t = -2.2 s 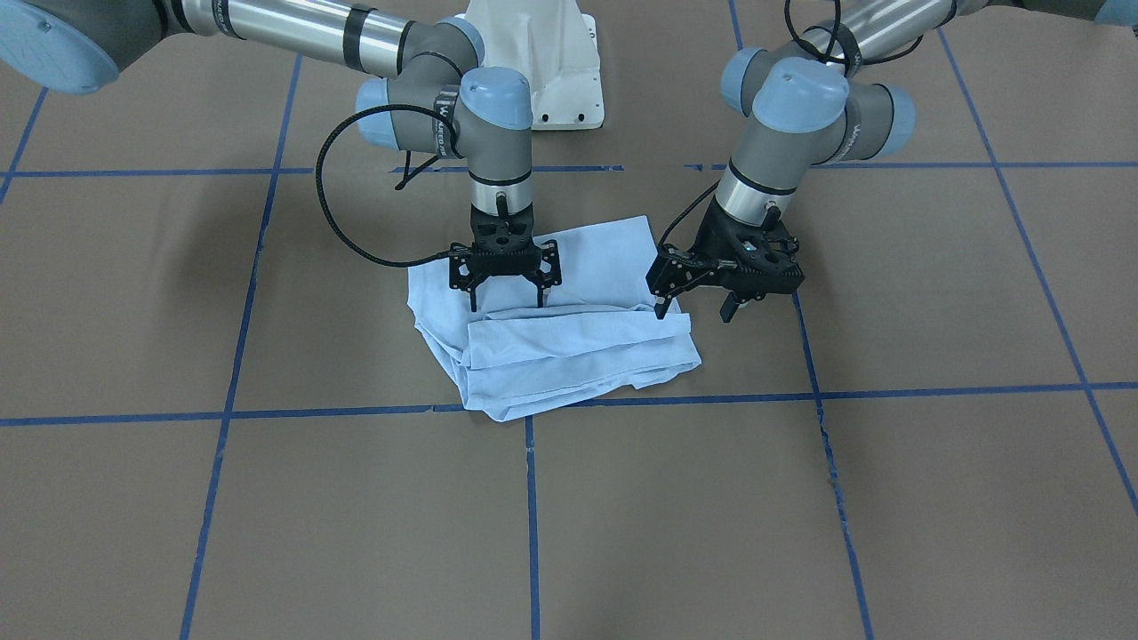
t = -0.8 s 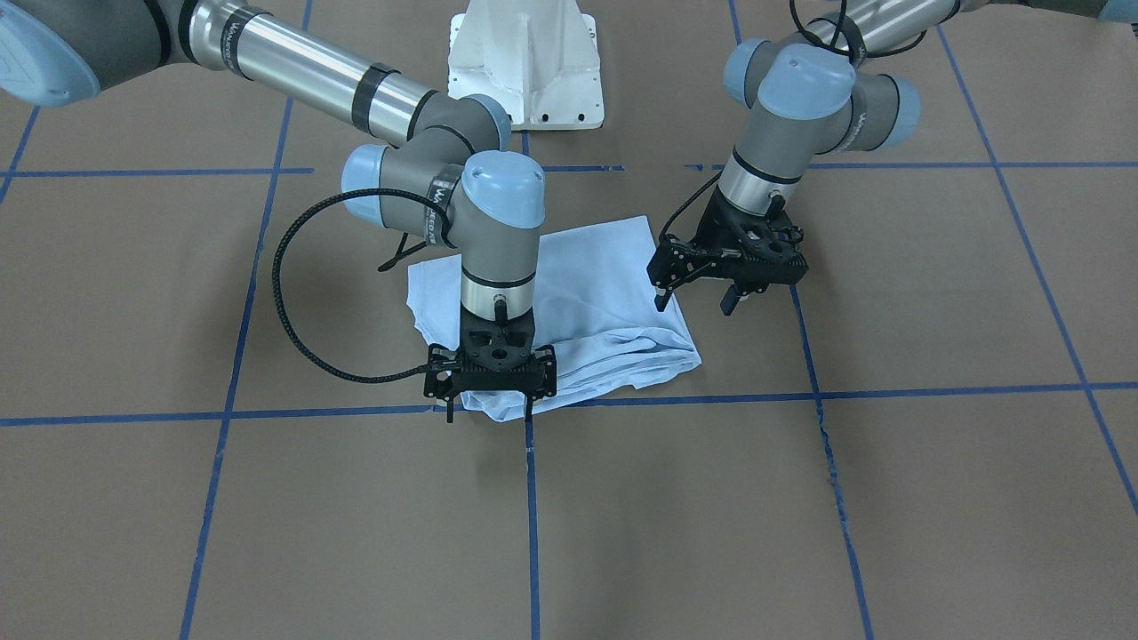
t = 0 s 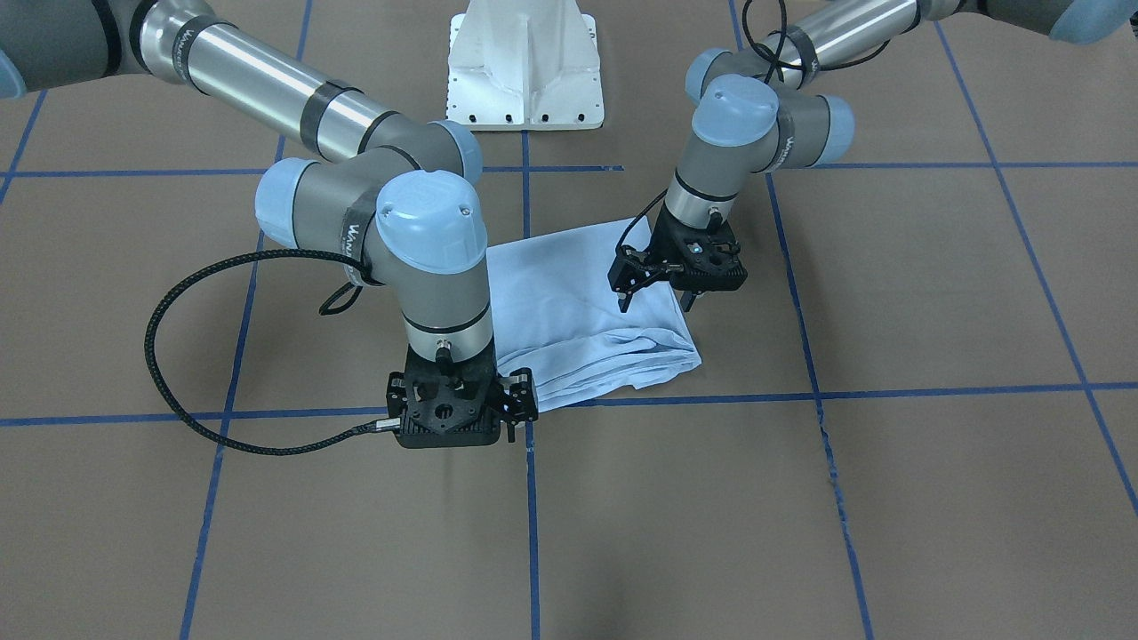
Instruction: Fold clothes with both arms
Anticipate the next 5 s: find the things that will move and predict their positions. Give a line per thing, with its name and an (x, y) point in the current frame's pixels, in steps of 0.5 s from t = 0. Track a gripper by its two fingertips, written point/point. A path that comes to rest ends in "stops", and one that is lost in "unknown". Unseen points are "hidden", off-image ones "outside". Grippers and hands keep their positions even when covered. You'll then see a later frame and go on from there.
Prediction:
light blue folded garment: (553, 316) (560, 324) (567, 331) (574, 338) (574, 338) (574, 338) (574, 338) (572, 341) (568, 347) stops
robot's left gripper: (681, 309)/(624, 309) (681, 316)/(625, 317) (701, 349)/(644, 354) (762, 417)/(701, 428) (770, 422)/(706, 426) (771, 421)/(708, 423) (771, 420)/(707, 422) (770, 419)/(705, 421) (769, 418)/(705, 419) (767, 417)/(703, 419) (745, 409)/(683, 412)
robot's right gripper: (508, 436)/(432, 439) (506, 436)/(430, 439) (507, 436)/(430, 439) (507, 434)/(431, 437) (534, 402)/(463, 405) (534, 387)/(480, 389) (512, 396)/(492, 397) (495, 406)/(495, 406) (477, 419)/(477, 419) (466, 431)/(465, 431) (475, 448)/(415, 448)

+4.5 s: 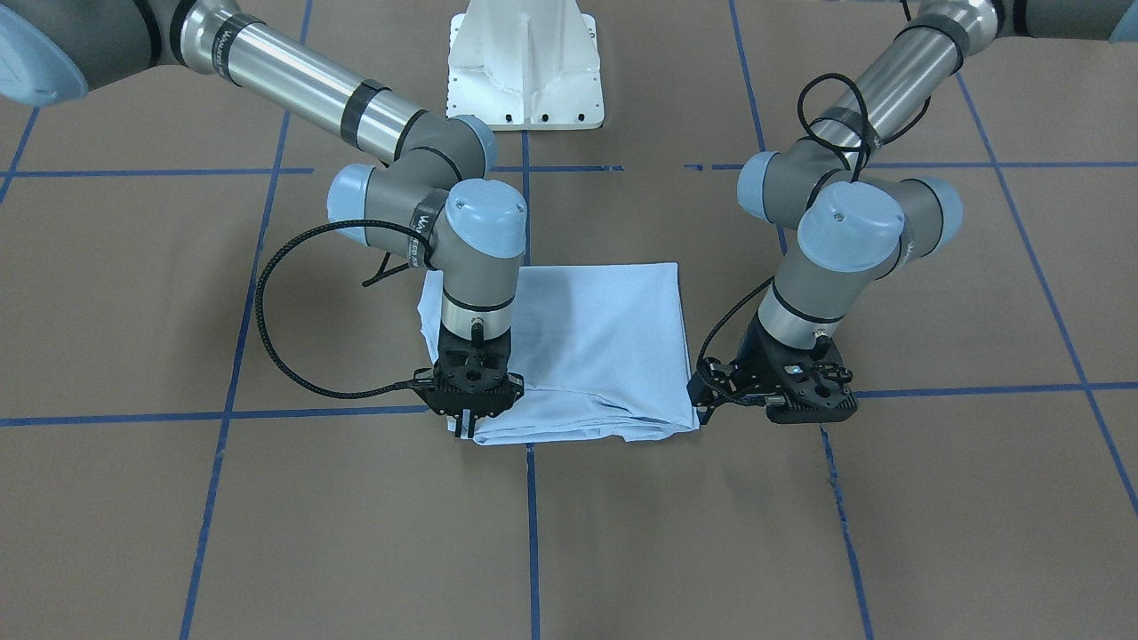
light blue folded garment: (564, 352) (564, 352) (564, 352) (564, 352) (564, 352) (564, 352) (566, 354) (569, 357) (578, 363) stops
robot's left gripper: (767, 417)/(703, 419) (743, 408)/(681, 412) (699, 398)/(653, 405) (687, 424)/(658, 429) (684, 423)/(649, 429) (679, 421)/(648, 426) (666, 424)/(665, 424) (686, 436)/(685, 436) (712, 450)/(699, 453) (823, 434)/(757, 431) (1062, 395)/(973, 378)
robot's right gripper: (466, 432)/(464, 432) (475, 448)/(413, 449) (475, 450)/(400, 452) (477, 449)/(401, 451) (477, 448)/(401, 450) (476, 448)/(401, 450) (477, 448)/(401, 450) (476, 448)/(401, 450) (477, 445)/(402, 448) (425, 451)/(346, 456) (145, 418)/(42, 438)

